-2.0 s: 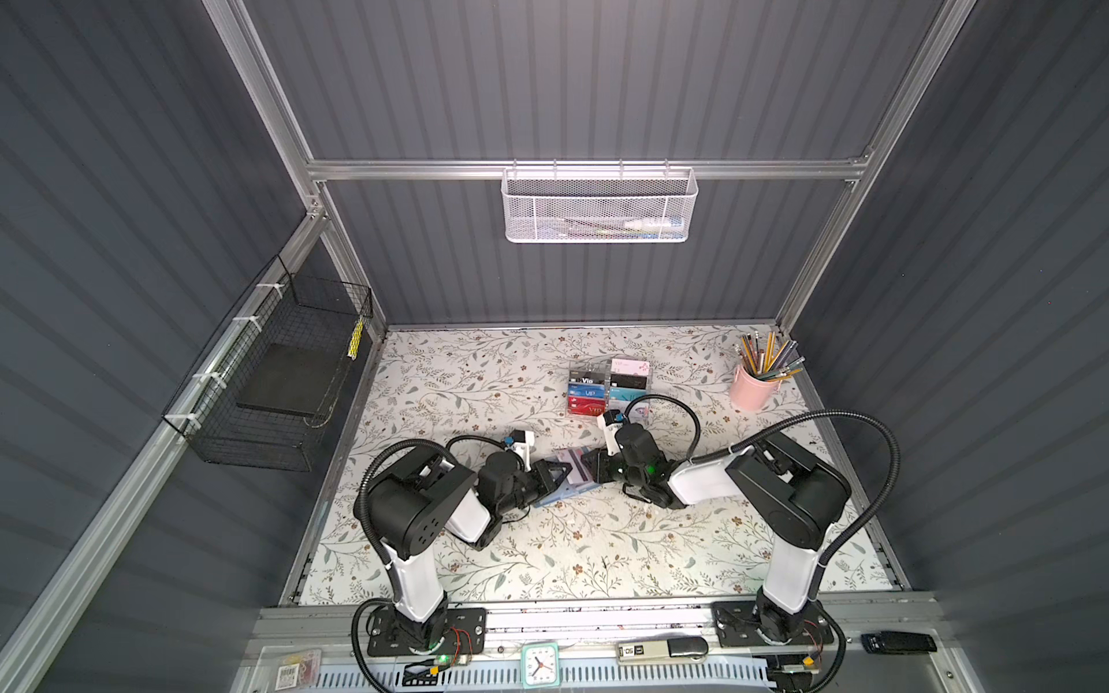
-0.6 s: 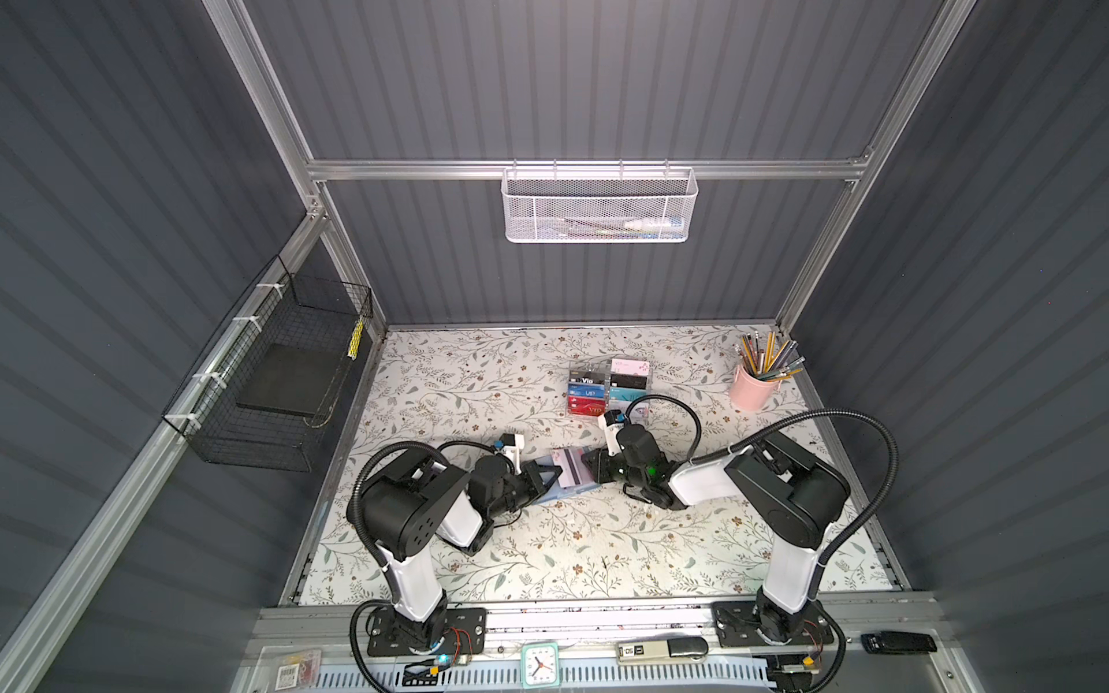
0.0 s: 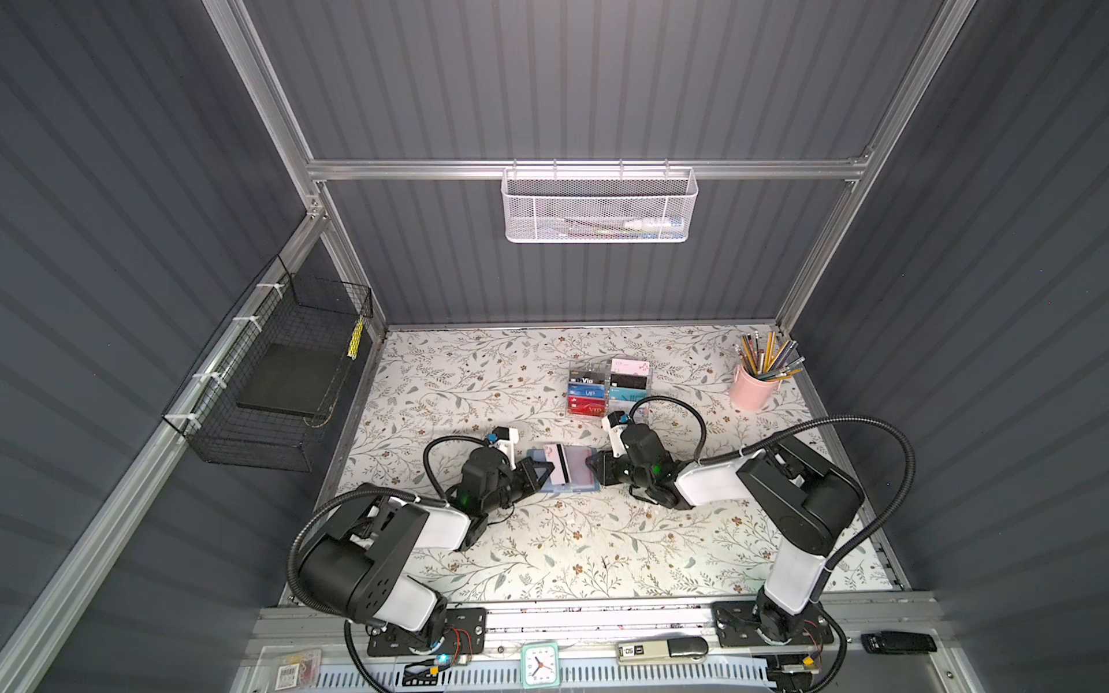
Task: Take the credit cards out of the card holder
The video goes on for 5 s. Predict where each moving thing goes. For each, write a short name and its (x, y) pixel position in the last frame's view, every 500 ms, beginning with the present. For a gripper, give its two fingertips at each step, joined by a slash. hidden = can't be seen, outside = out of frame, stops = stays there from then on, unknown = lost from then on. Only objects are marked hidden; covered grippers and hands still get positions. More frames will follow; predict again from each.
pink credit card with black stripe: (554, 463) (554, 445) (577, 411) (589, 405) (592, 403) (593, 402) (596, 402) (620, 404) (641, 399) (644, 392) (641, 390)
robot's left gripper: (553, 467)/(553, 467) (552, 449)/(553, 449) (574, 415)/(574, 415) (588, 408)/(588, 408) (589, 409)/(590, 408) (590, 407)/(591, 406) (588, 415)/(595, 410) (581, 420)/(604, 405) (594, 432)/(613, 411) (622, 428)/(630, 406) (635, 419)/(637, 404)
robot's right gripper: (586, 459)/(594, 457) (590, 456)/(602, 453) (599, 420)/(611, 422) (596, 418)/(604, 421) (603, 417)/(607, 418) (607, 413)/(608, 413) (611, 412)/(611, 412) (634, 415)/(634, 415) (647, 406)/(647, 406) (647, 398)/(647, 398) (646, 395)/(646, 396)

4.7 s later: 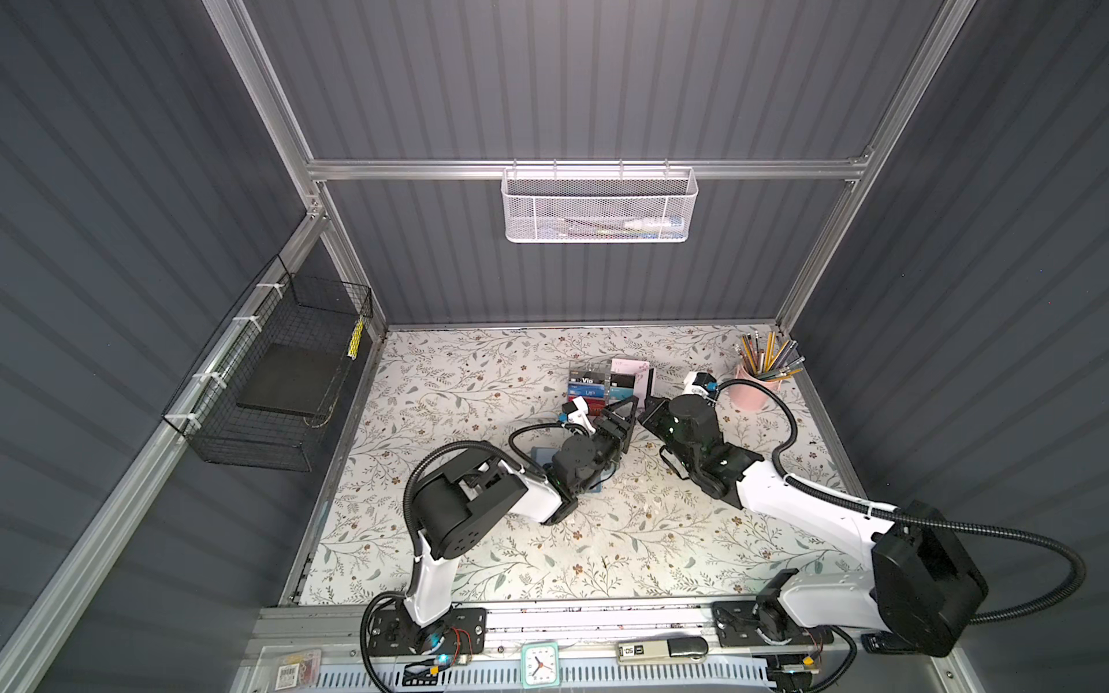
pink credit card with black stripe: (643, 390) (640, 390) (638, 390) (636, 390) (639, 390) (654, 395) (660, 408) (660, 406) (660, 404) (667, 406) (672, 405)
robot's left gripper: (633, 417)/(636, 399) (634, 412)/(634, 401) (636, 401)/(636, 399) (636, 399)/(636, 399) (618, 402)/(618, 401) (645, 405)/(645, 404) (648, 413)/(648, 413) (648, 413)/(648, 413) (647, 411)/(647, 411) (642, 415)/(646, 409) (609, 415)/(633, 396)
robot's right gripper: (646, 397)/(647, 397) (645, 396)/(645, 396) (643, 393)/(643, 394) (643, 394)/(645, 396) (668, 382)/(685, 390) (666, 394)/(695, 407) (672, 391)/(687, 407) (671, 396)/(676, 405) (677, 397)/(678, 400) (679, 397)/(679, 397) (690, 398)/(691, 398)

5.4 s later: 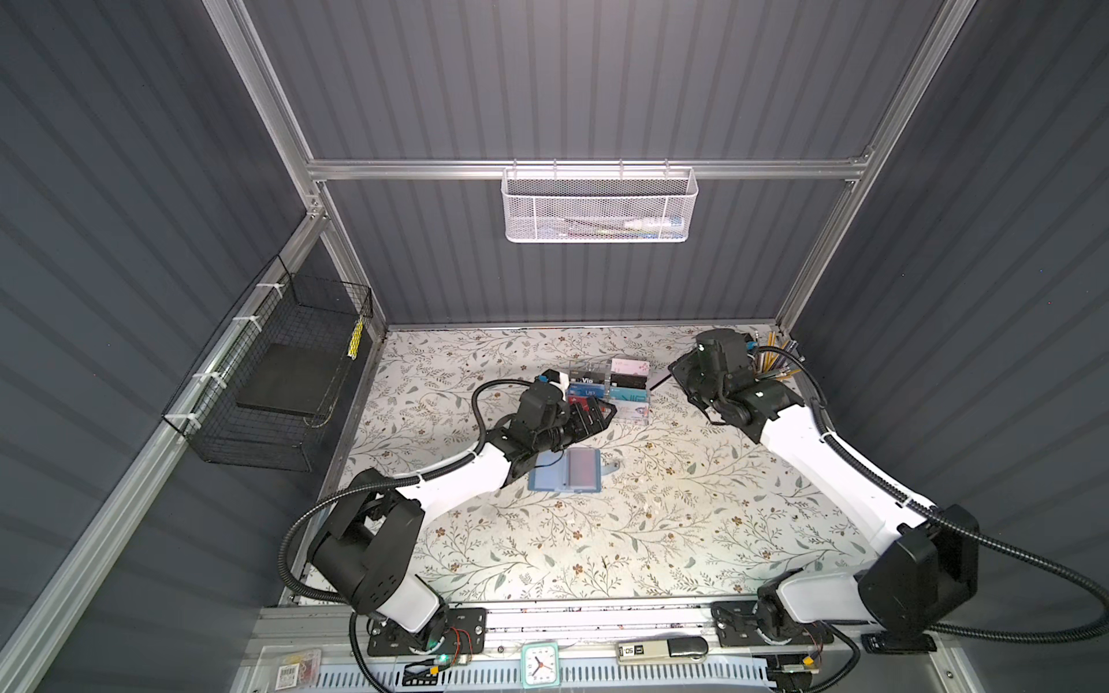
pink credit card with black stripe: (662, 381) (650, 366) (641, 372) (633, 379) stops
robot's left gripper: (585, 426)/(615, 410) (575, 432)/(607, 419) (563, 431)/(597, 420) (586, 419)/(623, 421) (601, 396)/(637, 415) (608, 385)/(635, 406) (618, 388)/(635, 403) (625, 384)/(632, 389) (634, 385)/(634, 386) (634, 386)/(634, 386) (626, 392)/(626, 393)
robot's right gripper: (679, 364)/(679, 364) (667, 347)/(667, 348) (651, 356)/(651, 356) (646, 364)/(646, 364) (646, 362)/(646, 362) (649, 368)/(649, 368) (648, 369)/(648, 369) (647, 368)/(647, 368) (647, 367)/(647, 367) (646, 366)/(647, 368) (666, 344)/(680, 367)

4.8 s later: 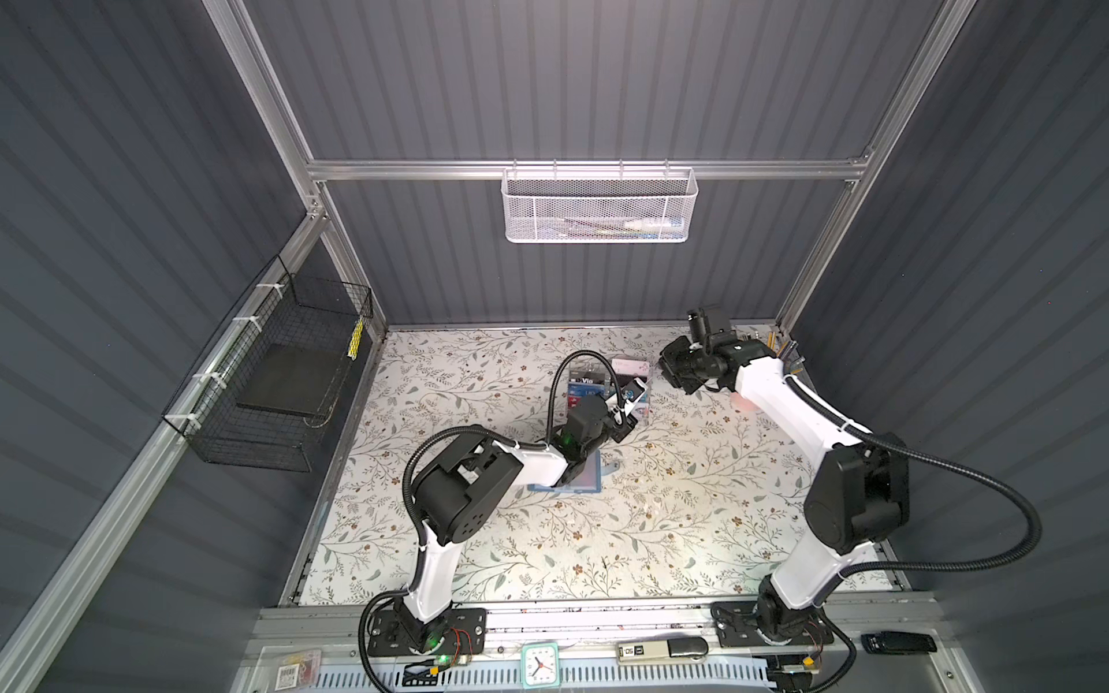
pink credit card with black stripe: (636, 385) (637, 380) (634, 352) (632, 355) (631, 359) (634, 362) stops
robot's left gripper: (631, 394)/(632, 394) (623, 390)/(624, 391) (622, 351)/(622, 352) (616, 365)/(616, 366) (622, 362)/(622, 363) stops
robot's right gripper: (657, 361)/(662, 368) (666, 343)/(686, 374) (660, 359)/(683, 380) (668, 363)/(693, 379) stops

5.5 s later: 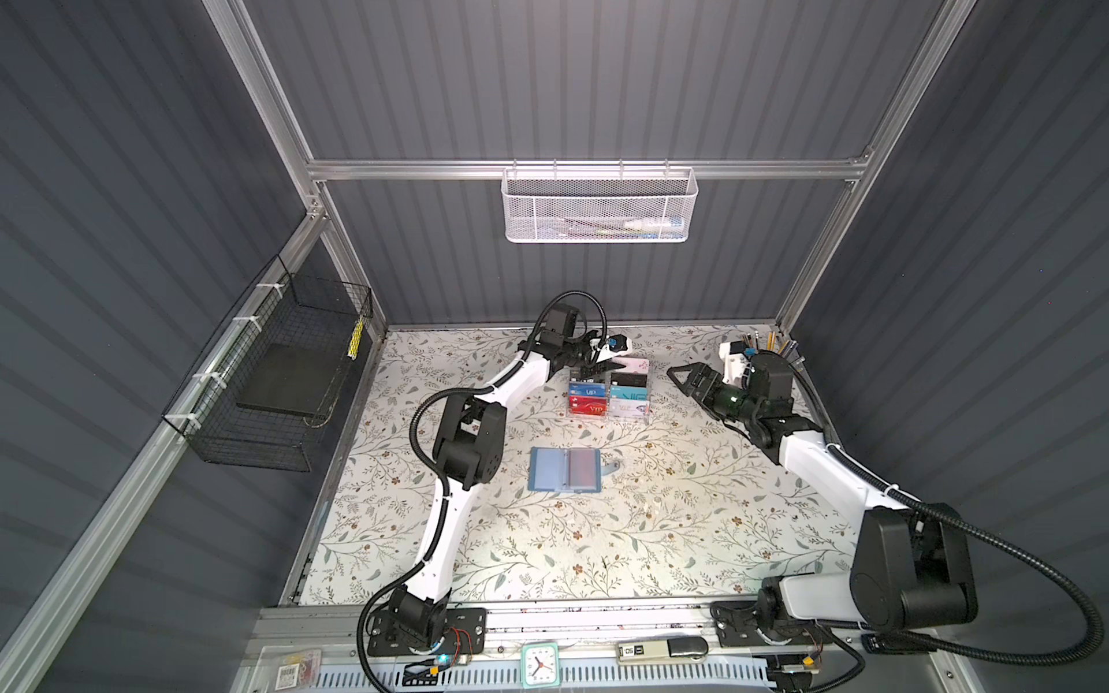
robot's left gripper: (623, 352)/(624, 365) (621, 336)/(624, 358) (612, 326)/(623, 364) (589, 314)/(613, 346) (569, 344)/(599, 366) (577, 355)/(606, 376) (580, 356)/(609, 378) (579, 359)/(608, 380) (573, 357)/(604, 378) (508, 354)/(551, 366) (432, 427)/(475, 427)
robot's right gripper: (669, 371)/(690, 386) (669, 373)/(690, 388) (669, 373)/(690, 388) (665, 376)/(687, 390) (646, 364)/(671, 375) (627, 348)/(656, 357) (619, 348)/(649, 356) (616, 349)/(646, 356) (619, 350)/(650, 356) (676, 354)/(714, 361) (724, 409)/(769, 417)

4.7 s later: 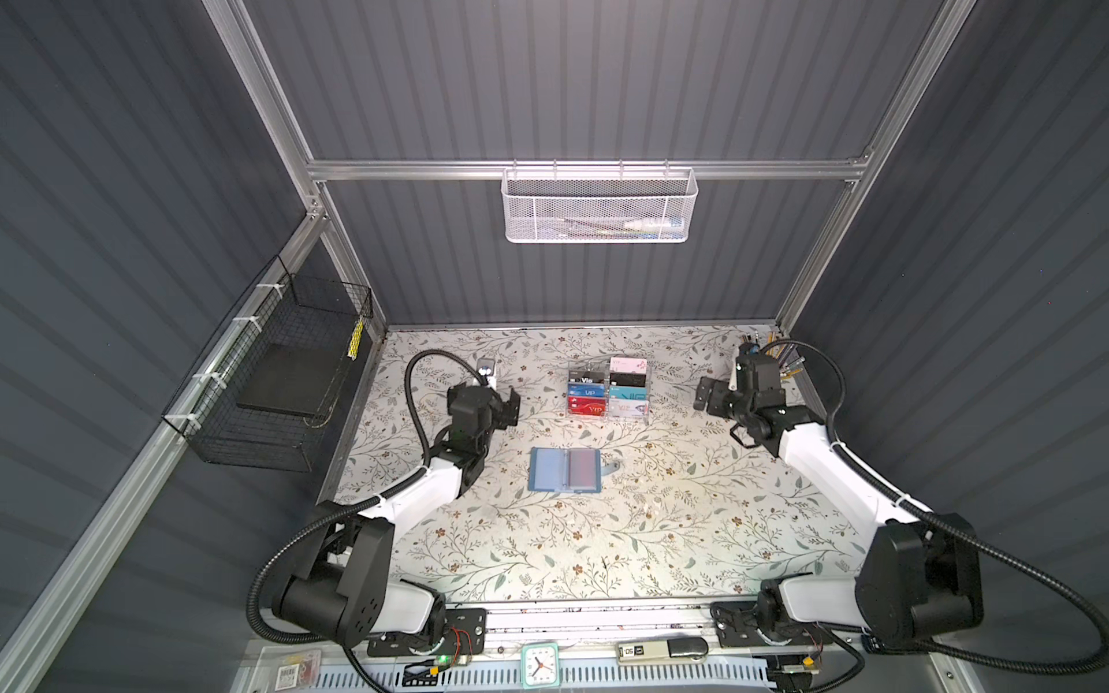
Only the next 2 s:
robot's left gripper: (466, 384)/(510, 390) (433, 426)/(475, 426) (424, 425)/(465, 420) stops
robot's right gripper: (700, 384)/(741, 392) (730, 422)/(778, 428) (721, 421)/(766, 423) (737, 402)/(780, 410) (735, 403)/(778, 410)

